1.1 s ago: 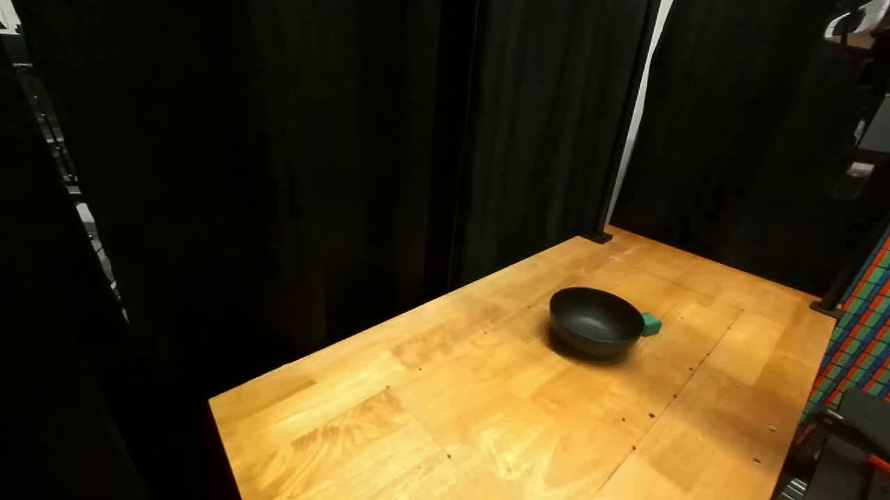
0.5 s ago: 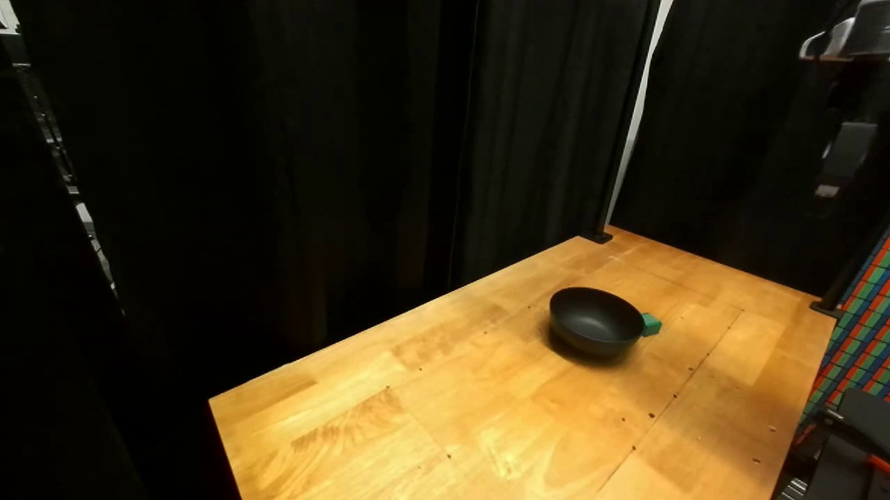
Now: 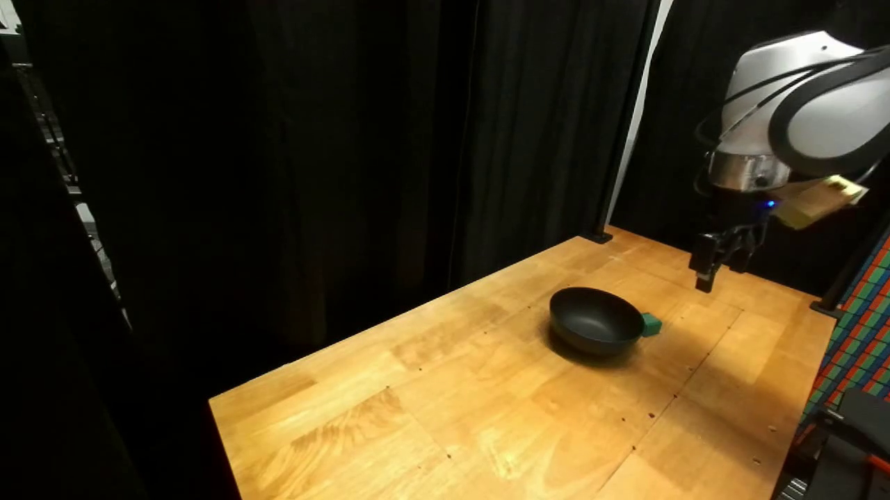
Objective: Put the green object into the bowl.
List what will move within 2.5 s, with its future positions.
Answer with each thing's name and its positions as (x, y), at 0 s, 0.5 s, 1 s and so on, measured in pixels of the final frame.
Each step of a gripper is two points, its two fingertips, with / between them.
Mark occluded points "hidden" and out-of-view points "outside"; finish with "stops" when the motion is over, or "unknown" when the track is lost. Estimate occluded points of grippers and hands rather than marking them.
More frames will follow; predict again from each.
green block: (649, 324) (649, 324) (649, 324) (649, 324) (652, 315) (623, 295)
gripper: (735, 272)/(704, 291) (688, 302)/(651, 311) (680, 318)/(641, 321) (672, 326)/(642, 326) (666, 319)/(647, 320) (638, 284)/(620, 281)

